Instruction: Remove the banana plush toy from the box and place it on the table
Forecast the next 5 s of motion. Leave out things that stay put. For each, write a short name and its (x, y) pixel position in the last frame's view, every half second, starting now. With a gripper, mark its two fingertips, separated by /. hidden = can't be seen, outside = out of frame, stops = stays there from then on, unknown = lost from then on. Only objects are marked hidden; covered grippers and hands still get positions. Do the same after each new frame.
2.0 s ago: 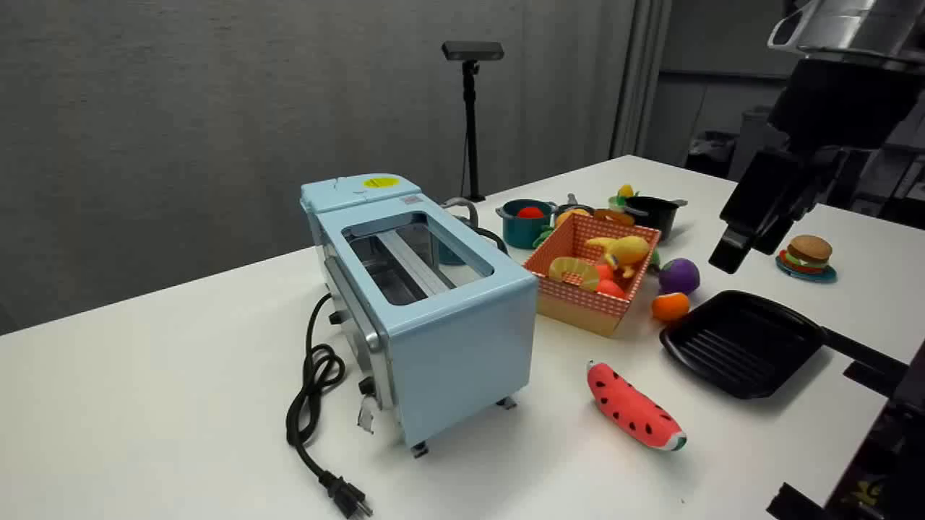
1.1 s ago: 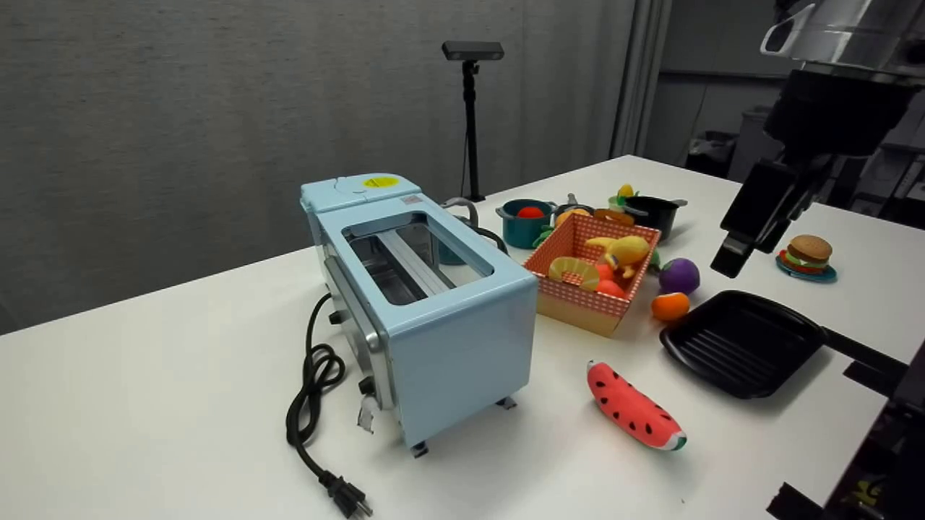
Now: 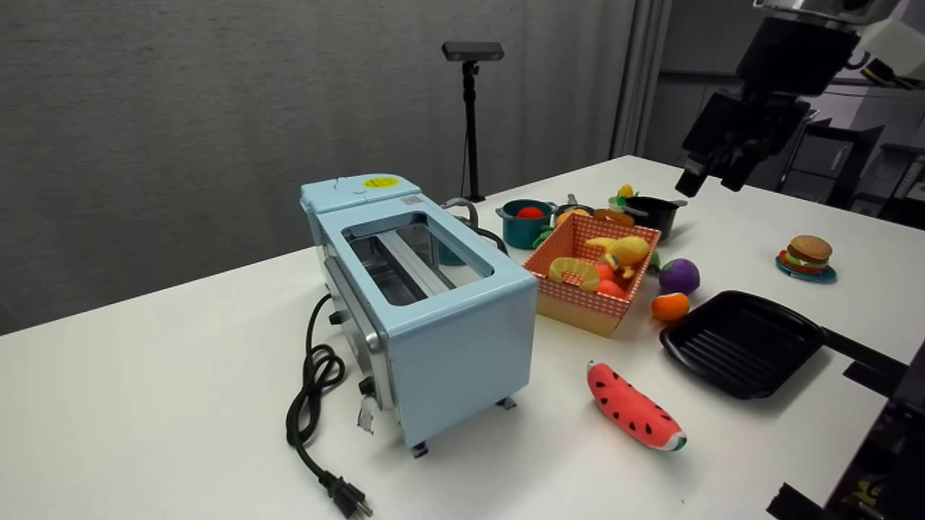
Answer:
gripper: (729, 187)/(687, 193) (690, 167)/(647, 170) (658, 170)/(616, 176) (634, 180)/(590, 183) (622, 183)/(577, 184) (611, 171)/(565, 172) (620, 180)/(572, 180) (627, 168)/(577, 167) (620, 163)/(570, 160) (621, 180)/(571, 178) (617, 202)/(570, 201)

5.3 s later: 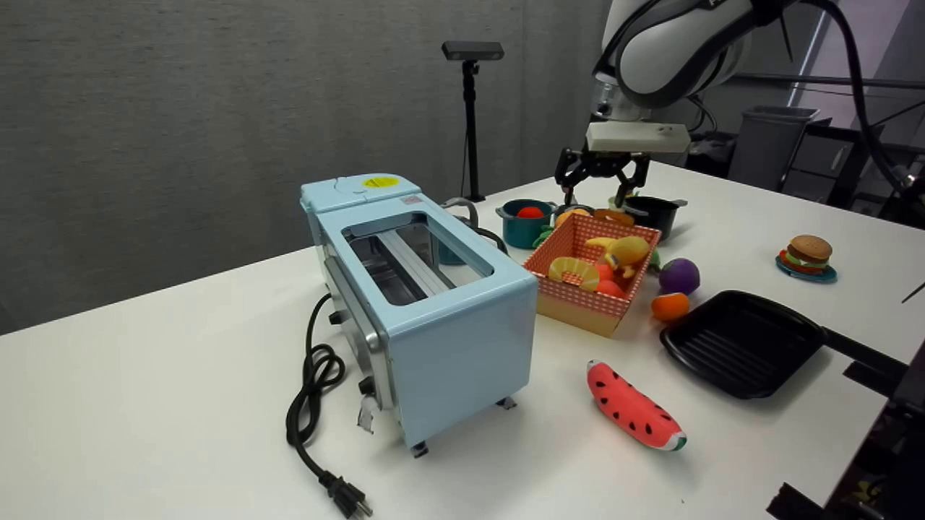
gripper: (616, 205)/(569, 204) (612, 208)/(566, 206) (621, 221)/(574, 222) (638, 236)/(589, 238) (636, 223)/(588, 220) (649, 211)/(602, 205) (647, 226)/(601, 222) (645, 235)/(599, 233) (634, 240)/(589, 241) (620, 244)/(576, 246) (619, 244)/(575, 246)

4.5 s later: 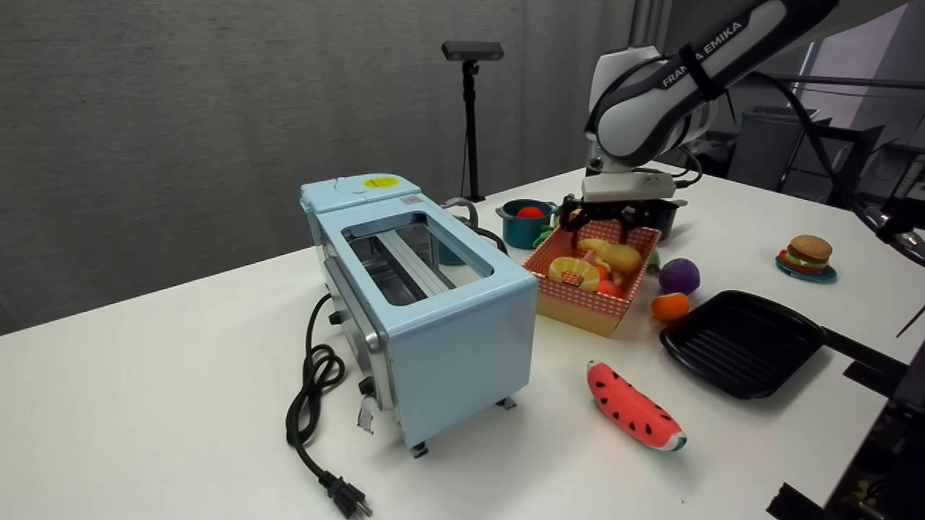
yellow banana plush toy: (611, 259) (610, 259) (606, 256) (601, 254) (596, 248) (593, 221) (587, 204) (593, 188) (619, 178) (642, 172) (660, 175)
gripper: (620, 244)/(576, 246) (619, 244)/(575, 246) (612, 246)/(584, 247) (598, 244)/(595, 244) (590, 233)/(588, 233) (584, 209)/(582, 209) (583, 186)/(581, 185) (595, 166)/(593, 165) (625, 152)/(623, 152) (645, 153)/(644, 153) (661, 157)/(660, 157)

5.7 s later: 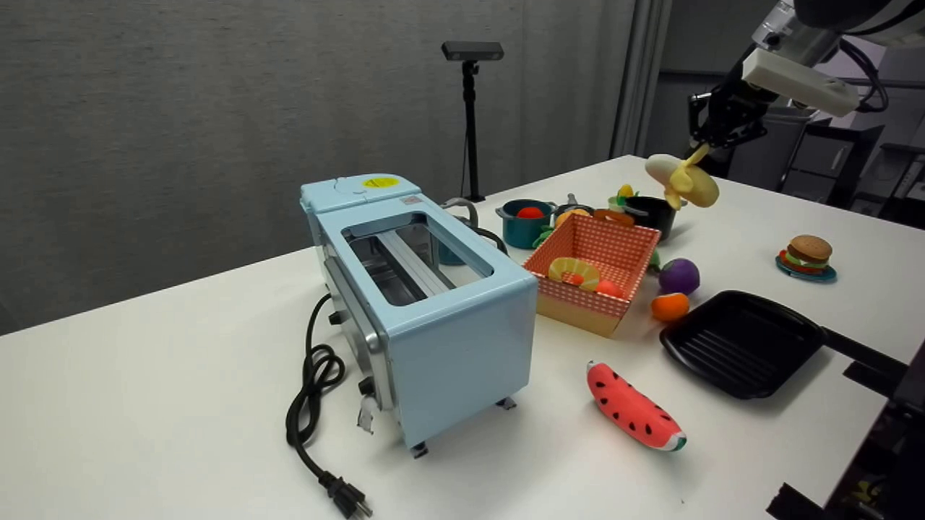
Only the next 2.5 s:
yellow banana plush toy: (684, 179) (692, 191) (700, 202) (715, 208) stops
gripper: (689, 160)/(688, 160) (698, 169)/(697, 168) (705, 181)/(700, 179) (720, 187)/(686, 176) stops

